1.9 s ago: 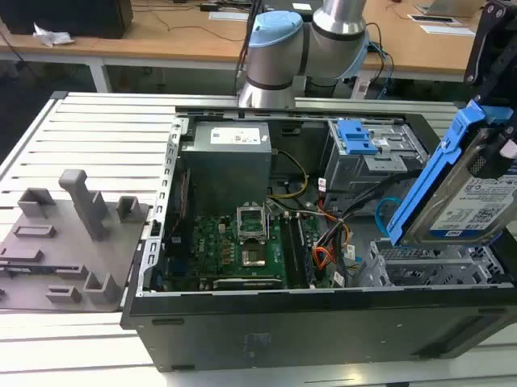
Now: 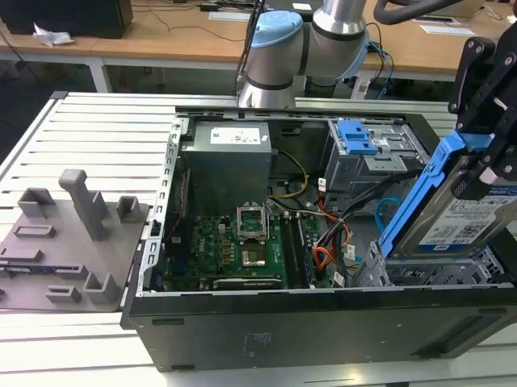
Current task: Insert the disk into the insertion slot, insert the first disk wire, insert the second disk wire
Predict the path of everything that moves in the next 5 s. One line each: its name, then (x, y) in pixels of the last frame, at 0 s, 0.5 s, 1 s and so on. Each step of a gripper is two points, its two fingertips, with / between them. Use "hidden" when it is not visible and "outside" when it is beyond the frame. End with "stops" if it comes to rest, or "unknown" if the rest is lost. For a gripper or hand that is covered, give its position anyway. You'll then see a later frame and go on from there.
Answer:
hard disk in blue caddy: (462, 198) (460, 200) (459, 199) (458, 193) (456, 197) (454, 202) (450, 210) (445, 217) (442, 221) (440, 225) (431, 239)
gripper: (452, 168)/(468, 190) (450, 172)/(465, 193) (447, 171)/(462, 193) (447, 167)/(461, 187) (447, 169)/(461, 189) (443, 175)/(456, 195) (437, 184)/(450, 203) (431, 192)/(443, 212) (428, 197)/(440, 217) (427, 199)/(438, 218) (426, 196)/(440, 221)

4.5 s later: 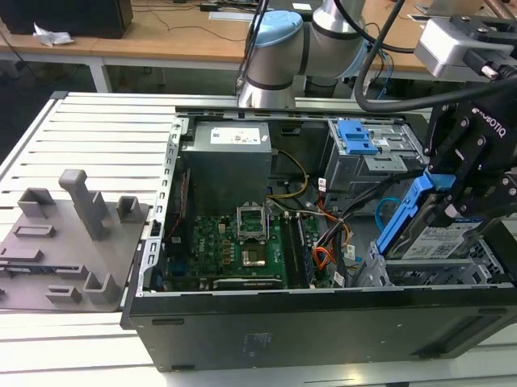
hard disk in blue caddy: (440, 225) (431, 239) (422, 254) (412, 268) stops
gripper: (427, 199)/(438, 218) (426, 196)/(440, 221) (429, 204)/(435, 214) (432, 209)/(432, 209) (434, 209)/(435, 209) (434, 212)/(434, 213) (430, 219)/(430, 219) (426, 224)/(426, 225) (423, 229)/(423, 229) stops

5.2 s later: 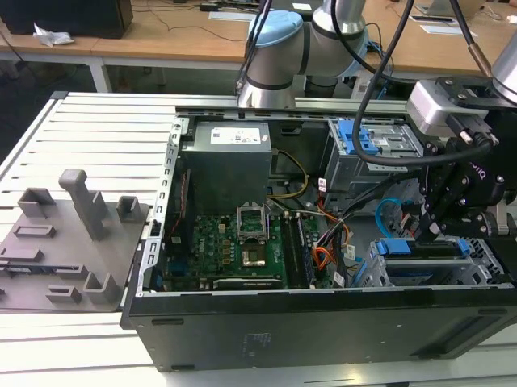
gripper: (425, 232)/(425, 233) (425, 232)/(425, 233) (422, 228)/(427, 237) (420, 223)/(430, 242) (446, 223)/(456, 241) (449, 222)/(460, 240) (453, 217)/(465, 235) (454, 216)/(466, 235) (446, 203)/(457, 221) (439, 192)/(449, 208) (435, 186)/(444, 201)

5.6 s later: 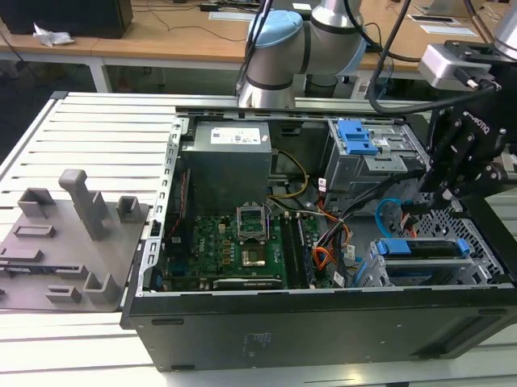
black power connector with red and orange wires: (414, 213) (414, 213) (414, 214) (413, 214) (413, 215) (415, 215) (417, 215) (419, 218) (422, 221) (424, 224) (426, 226)
gripper: (429, 188)/(438, 203) (419, 194)/(428, 209) (416, 198)/(425, 213) (418, 203)/(422, 209) (419, 204)/(421, 208) (425, 204)/(428, 208) (426, 204)/(428, 208) (428, 208)/(430, 212) (431, 213)/(433, 217) (433, 217)/(436, 221) (435, 221)/(438, 225)

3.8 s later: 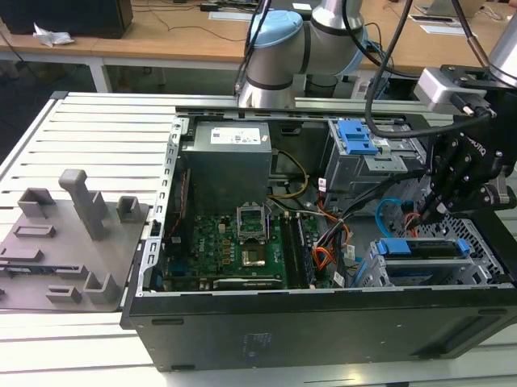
black power connector with red and orange wires: (421, 220) (423, 223) (425, 225) (428, 228) (430, 230) (431, 231) (432, 232) stops
gripper: (429, 211)/(432, 215) (432, 215)/(435, 219) (435, 220)/(437, 224) (436, 223)/(439, 227) (438, 226)/(441, 230) (439, 227)/(441, 231) (438, 229)/(440, 233) (439, 229)/(441, 233) stops

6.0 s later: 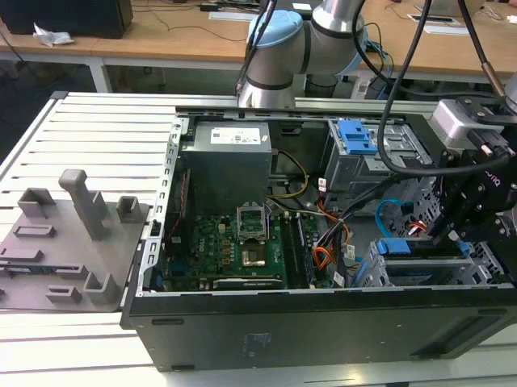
gripper: (439, 231)/(444, 240) (443, 226)/(448, 236) (450, 217)/(456, 227) (450, 217)/(456, 227) (453, 221)/(453, 222) (446, 222)/(446, 222) (433, 222)/(433, 223) (425, 223)/(426, 223) (425, 223)/(425, 223) (425, 223)/(425, 223) (423, 219)/(428, 228)

